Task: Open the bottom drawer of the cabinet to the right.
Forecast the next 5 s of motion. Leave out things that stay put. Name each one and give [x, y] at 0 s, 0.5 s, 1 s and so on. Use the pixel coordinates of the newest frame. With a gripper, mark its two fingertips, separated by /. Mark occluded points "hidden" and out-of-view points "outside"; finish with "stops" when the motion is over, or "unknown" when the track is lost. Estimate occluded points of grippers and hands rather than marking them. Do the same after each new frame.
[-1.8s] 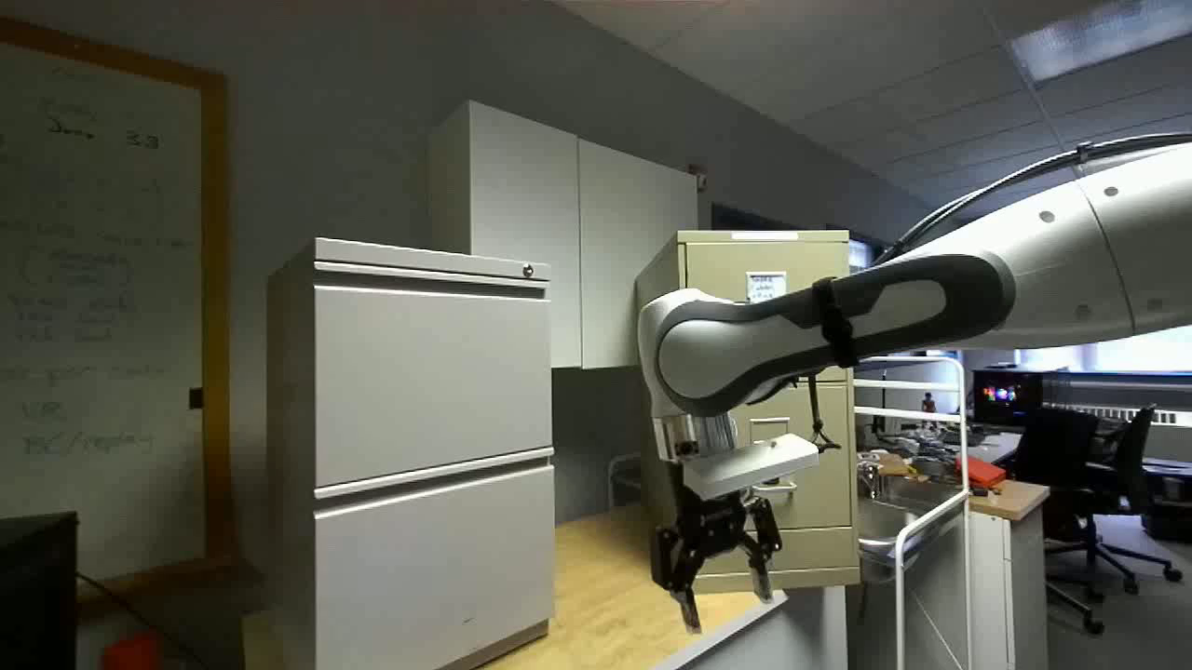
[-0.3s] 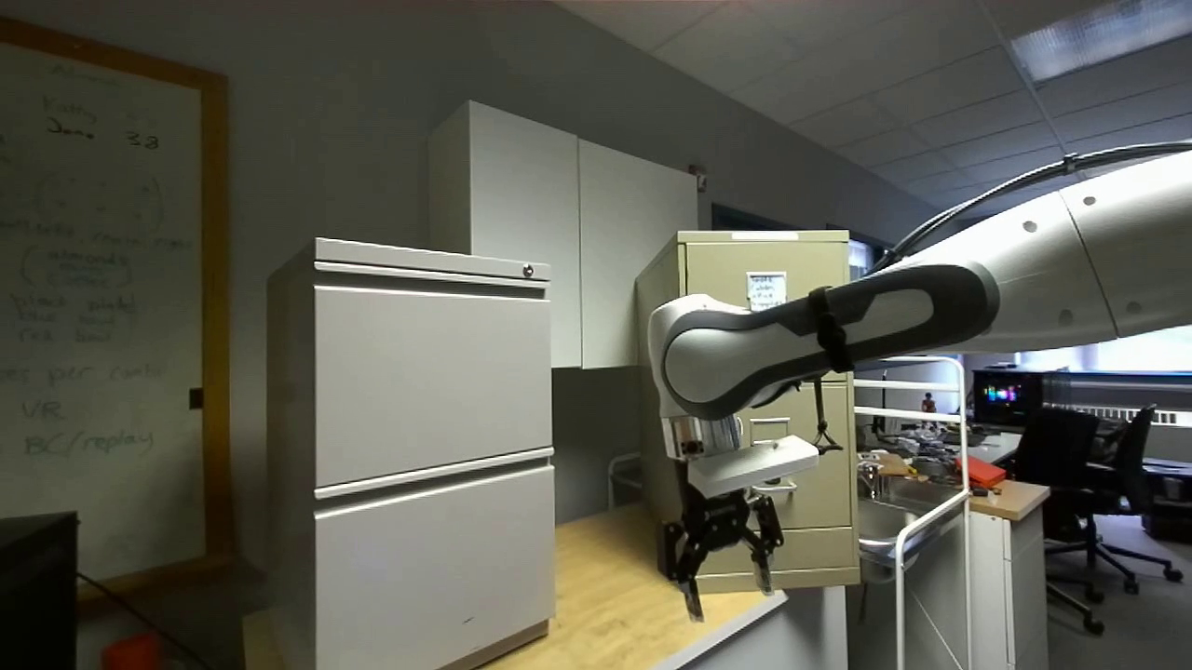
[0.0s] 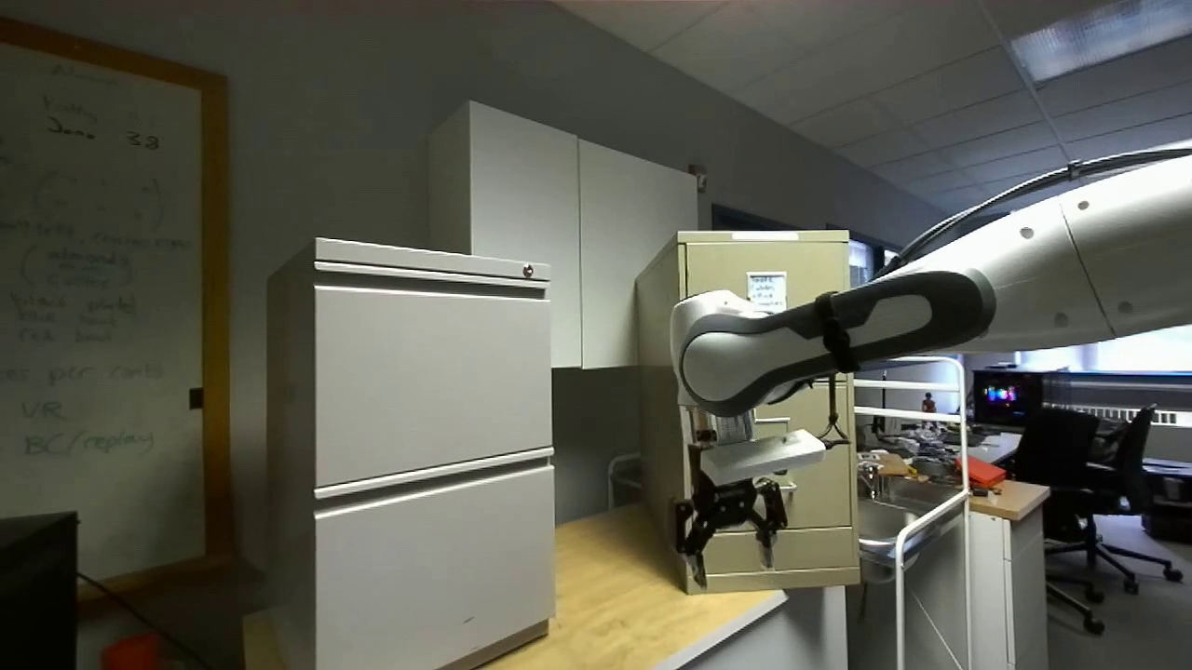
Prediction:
gripper: [763, 561]/[703, 578] [772, 532]/[717, 534] [801, 540]/[749, 522] [825, 534]/[777, 503] [833, 518]/[791, 482] [833, 495]/[794, 460] [829, 493]/[792, 459] [821, 512]/[783, 479] [840, 538]/[802, 502] [842, 506]/[807, 471] [831, 484]/[797, 452]

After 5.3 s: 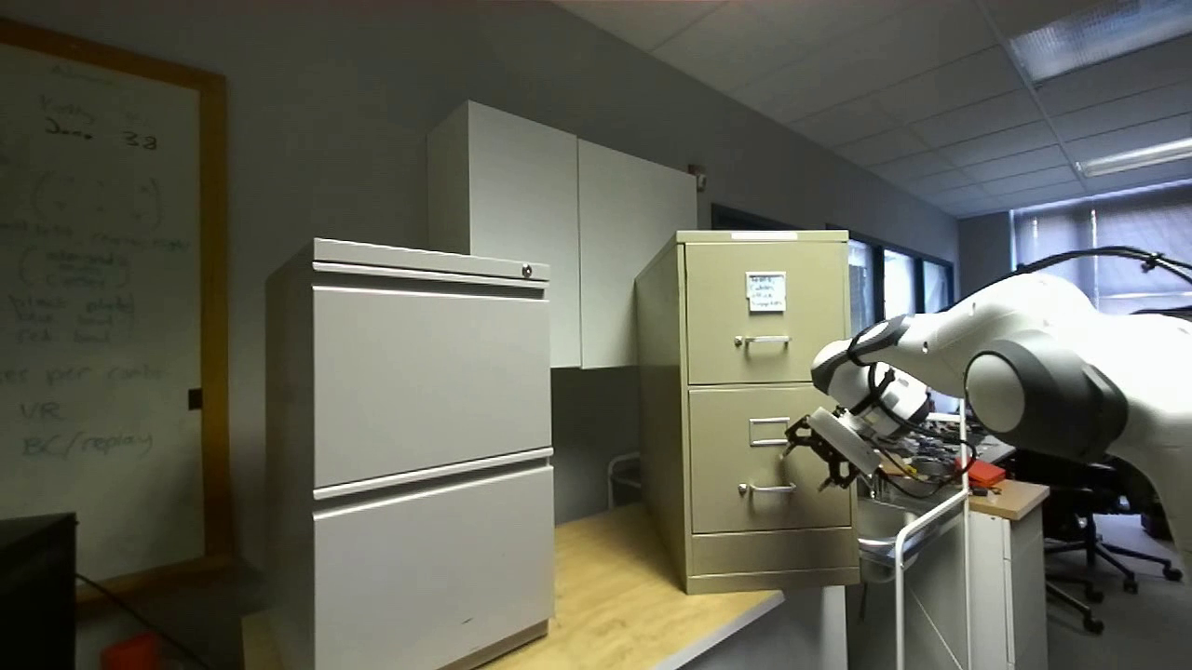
beige filing cabinet drawer: [756, 458] [756, 458] [756, 458] [756, 458] [756, 458] [758, 459] [765, 462] [778, 470] [795, 482] [810, 492] [815, 494]
gripper: [819, 488]/[786, 457] [809, 500]/[775, 470] [797, 519]/[763, 490] [798, 523]/[765, 496] [781, 506]/[769, 495] [775, 502]/[769, 496] [779, 507]/[776, 502] [794, 519]/[790, 514] [815, 537]/[811, 531] [834, 552]/[829, 546] [842, 559]/[834, 550]

